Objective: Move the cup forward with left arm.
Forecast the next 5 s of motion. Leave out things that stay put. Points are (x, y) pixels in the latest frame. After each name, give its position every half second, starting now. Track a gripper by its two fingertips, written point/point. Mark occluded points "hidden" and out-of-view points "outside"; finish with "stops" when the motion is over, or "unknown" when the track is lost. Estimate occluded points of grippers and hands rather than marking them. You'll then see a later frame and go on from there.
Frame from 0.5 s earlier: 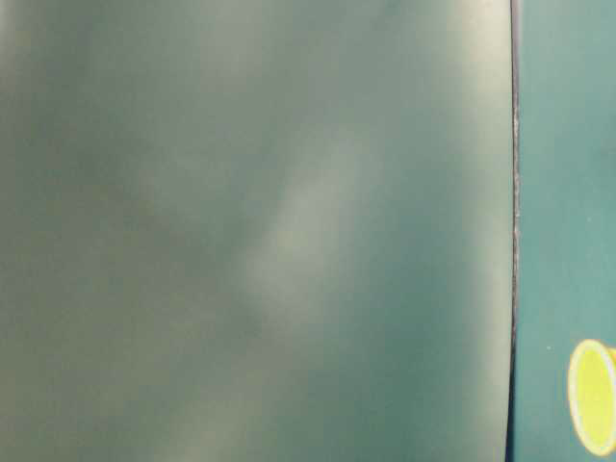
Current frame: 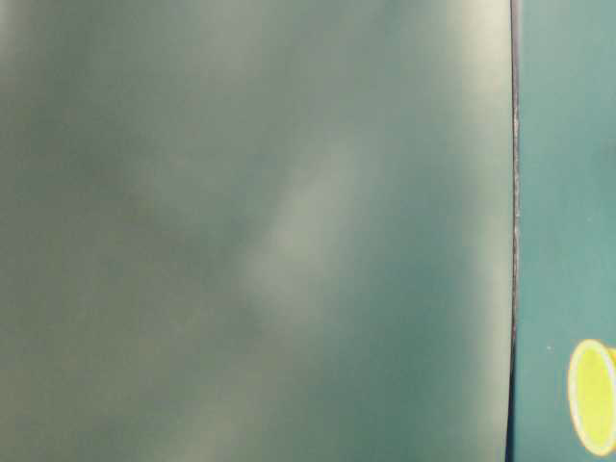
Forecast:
yellow plastic cup: (595, 396) (595, 396) (595, 396) (595, 396) (595, 396) (595, 396) (593, 376) (592, 359) (587, 359) (591, 398) (603, 417)
black robot gripper: outside outside outside outside (604, 428)/(614, 460) (604, 423)/(614, 460) (599, 385)/(614, 414) (599, 357)/(614, 380) (595, 357)/(614, 381) (604, 389)/(614, 425) (614, 417)/(614, 460)

